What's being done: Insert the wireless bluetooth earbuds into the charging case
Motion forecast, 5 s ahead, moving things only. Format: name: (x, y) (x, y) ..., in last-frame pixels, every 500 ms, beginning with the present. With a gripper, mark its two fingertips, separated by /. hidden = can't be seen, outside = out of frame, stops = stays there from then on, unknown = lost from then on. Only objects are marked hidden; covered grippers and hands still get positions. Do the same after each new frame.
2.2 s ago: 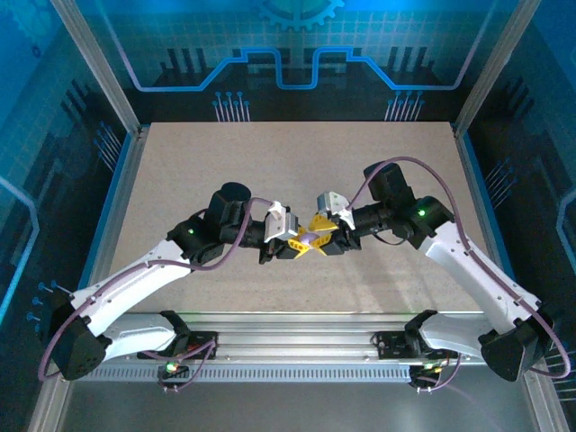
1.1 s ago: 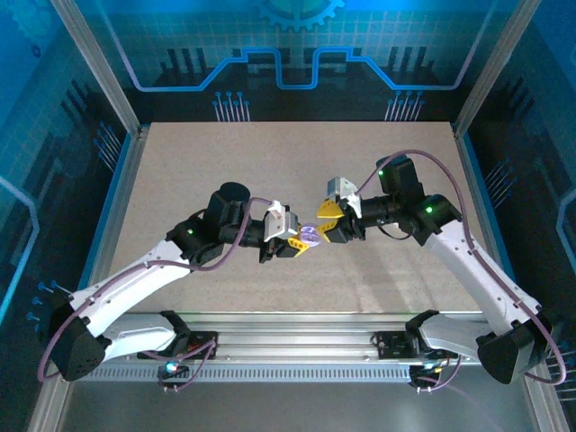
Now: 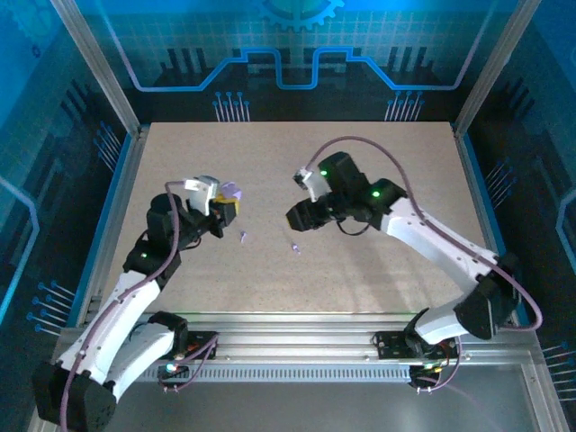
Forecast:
purple charging case: (229, 192) (196, 195) (191, 200) (191, 201) (191, 202) (192, 204) (204, 211) (235, 219) (269, 220) (288, 217) (290, 215)
purple earbud: (243, 236) (243, 236) (243, 236) (244, 236) (245, 237) (248, 239) (257, 239) (275, 231) (292, 218) hidden hidden
robot's left gripper: (232, 198)/(236, 200) (195, 201)/(200, 201) (194, 205)/(199, 205) (194, 207)/(199, 206) (194, 207)/(199, 207) (194, 207)/(199, 207) (199, 215)/(204, 215) (238, 224)/(242, 225) (269, 226)/(272, 229) (289, 221)/(291, 225) (293, 220)/(295, 223)
robot's right gripper: (289, 220)/(299, 215) (254, 222)/(265, 221) (243, 229)/(253, 230) (242, 235)/(251, 235) (244, 235)/(250, 235) (245, 235)/(250, 235) (258, 240)/(261, 240) (279, 228)/(283, 229) (294, 214)/(298, 215) (296, 209)/(300, 209) (294, 206)/(298, 206)

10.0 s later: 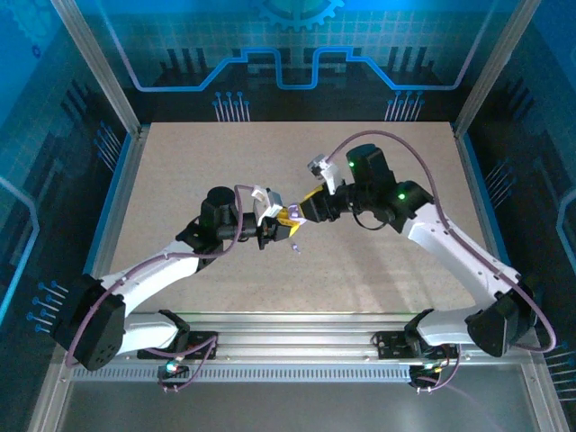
purple charging case: (294, 213) (295, 213) (295, 213) (295, 213) (293, 206) (280, 200) (263, 201) (247, 209) (238, 215) stops
purple earbud: (294, 215) (295, 215) (295, 216) (294, 216) (292, 209) (279, 202) (262, 203) (246, 211) (237, 217) stops
robot's left gripper: (297, 218)/(298, 223) (297, 218)/(298, 223) (297, 219)/(299, 224) (298, 219)/(299, 224) (297, 217)/(299, 222) (282, 204)/(285, 208) (265, 206)/(268, 209) (247, 215)/(251, 219) (239, 221)/(243, 224) stops
robot's right gripper: (299, 207)/(306, 200) (303, 214)/(307, 212) (300, 214)/(304, 213) (298, 215)/(301, 214) (296, 214)/(300, 213) (300, 208)/(305, 207) (317, 228)/(323, 228) (298, 239)/(305, 238) (292, 247)/(301, 244) stops

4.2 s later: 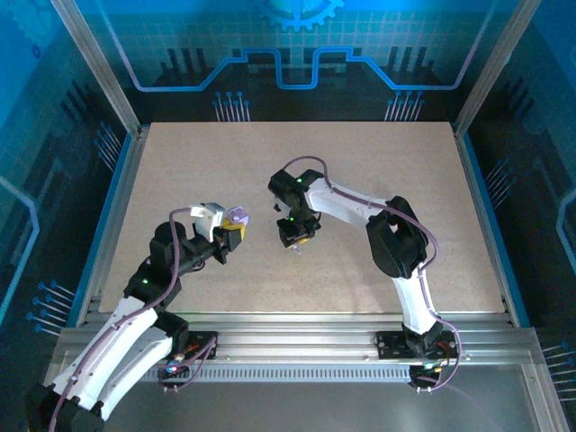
purple charging case: (237, 216) (237, 216) (237, 217) (237, 217) (239, 218) (247, 225) (257, 228) (267, 223) (274, 213) stops
purple earbud: (236, 218) (236, 218) (236, 218) (236, 218) (238, 220) (247, 227) (256, 229) (266, 224) (273, 214) stops
purple earbud: (295, 247) (296, 248) (296, 248) (296, 248) (297, 248) (297, 245) (300, 233) hidden hidden hidden hidden
robot's left gripper: (239, 222)/(243, 225) (238, 222)/(242, 225) (238, 222)/(242, 225) (238, 222)/(242, 225) (240, 224)/(244, 226) (250, 231)/(254, 234) (259, 233)/(263, 236) (270, 228)/(273, 230) (276, 220)/(279, 222) (277, 215)/(281, 218) (278, 213)/(281, 216)
robot's right gripper: (290, 246)/(299, 242) (290, 248)/(298, 244) (291, 250)/(298, 247) (293, 249)/(298, 247) (294, 249)/(298, 247) (294, 247)/(297, 246) (298, 226)/(301, 225) (293, 206)/(297, 207) (288, 200)/(291, 201) (282, 198)/(285, 198) (280, 201)/(284, 202)

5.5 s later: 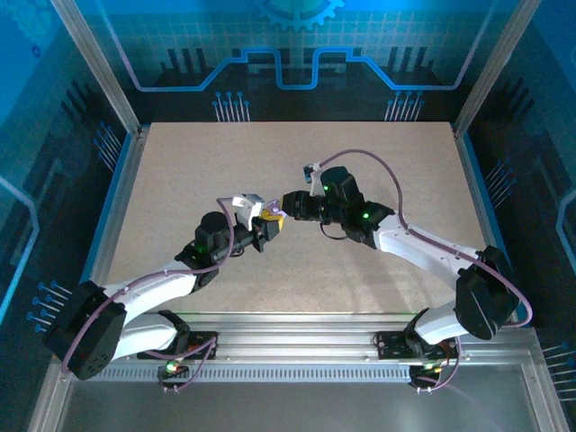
robot's right gripper: (282, 202)/(285, 203) (281, 202)/(284, 203) (279, 203)/(283, 203) (279, 204)/(283, 204) (278, 204)/(282, 204) (279, 206)/(282, 206) (278, 205)/(282, 205) (278, 205)/(284, 204) (283, 207)/(291, 206) (305, 195)/(315, 193) (319, 194)/(329, 191)

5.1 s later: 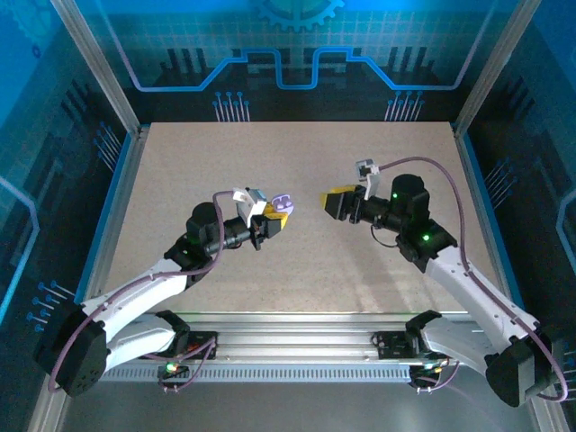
purple charging case: (282, 204) (286, 206) (290, 208) (292, 208) (293, 211) (293, 214) (293, 215) (293, 215) (303, 216) (328, 217) (343, 218)
robot's left gripper: (283, 210)/(286, 214) (288, 211)/(290, 216) (291, 213)/(293, 217) (293, 213)/(295, 218) (293, 215)/(295, 220) (293, 217)/(295, 222) (294, 218)/(295, 223) (294, 218)/(296, 223) (293, 219)/(295, 225) (279, 203)/(293, 224) (259, 203)/(282, 215)
robot's right gripper: (322, 196)/(331, 192) (325, 210)/(333, 196) (328, 226)/(331, 205) (311, 226)/(312, 206) (297, 228)/(296, 210) (307, 225)/(306, 207) (304, 223)/(303, 207) (300, 223)/(298, 210) (299, 219)/(298, 214) (329, 212)/(330, 209) (348, 219)/(351, 217)

